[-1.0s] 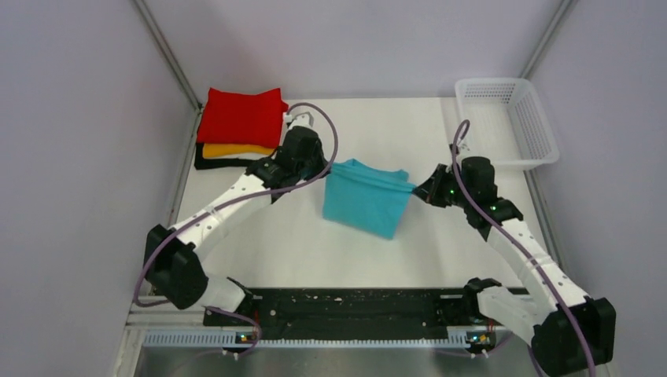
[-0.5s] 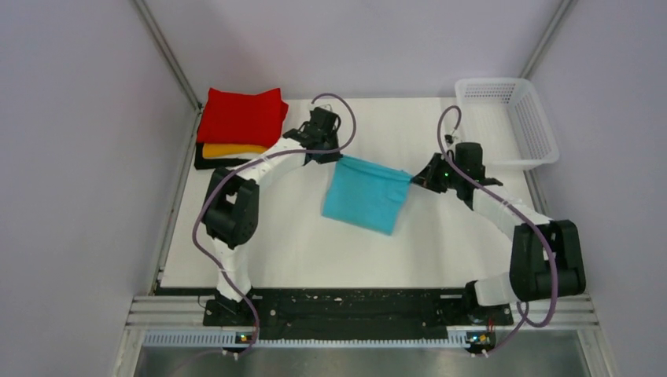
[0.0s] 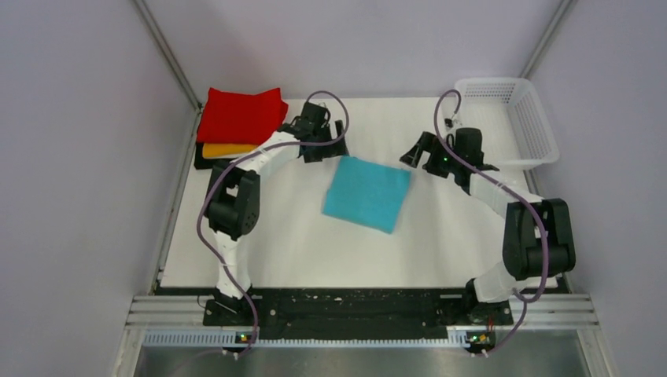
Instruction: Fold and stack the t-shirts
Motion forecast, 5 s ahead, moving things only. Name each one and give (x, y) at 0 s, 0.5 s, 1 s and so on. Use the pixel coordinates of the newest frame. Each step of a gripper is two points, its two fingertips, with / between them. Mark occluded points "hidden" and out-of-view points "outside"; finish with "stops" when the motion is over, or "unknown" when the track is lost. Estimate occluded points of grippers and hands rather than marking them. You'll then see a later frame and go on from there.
teal t-shirt: (367, 195) (368, 195) (363, 189) (325, 159) (290, 122) (287, 111) (287, 98) (267, 105) (255, 108) (251, 111) (250, 111)
robot's left gripper: (323, 160)/(348, 154) (331, 191)/(349, 188) (346, 185)/(347, 185) (301, 146)/(301, 146) (279, 103)/(280, 104) (274, 91)/(275, 91) (270, 77)/(271, 78) (245, 89)/(246, 89) (224, 110)/(225, 109) (202, 115)/(228, 104) (233, 153)/(260, 141)
robot's right gripper: (402, 159)/(422, 166) (406, 187)/(427, 194) (412, 188)/(433, 194) (417, 189)/(441, 195) (421, 188)/(445, 194) (422, 189)/(447, 195) (423, 189)/(448, 195) (424, 190)/(449, 197) (424, 191)/(450, 198) (426, 193)/(453, 201) (436, 196)/(463, 206)

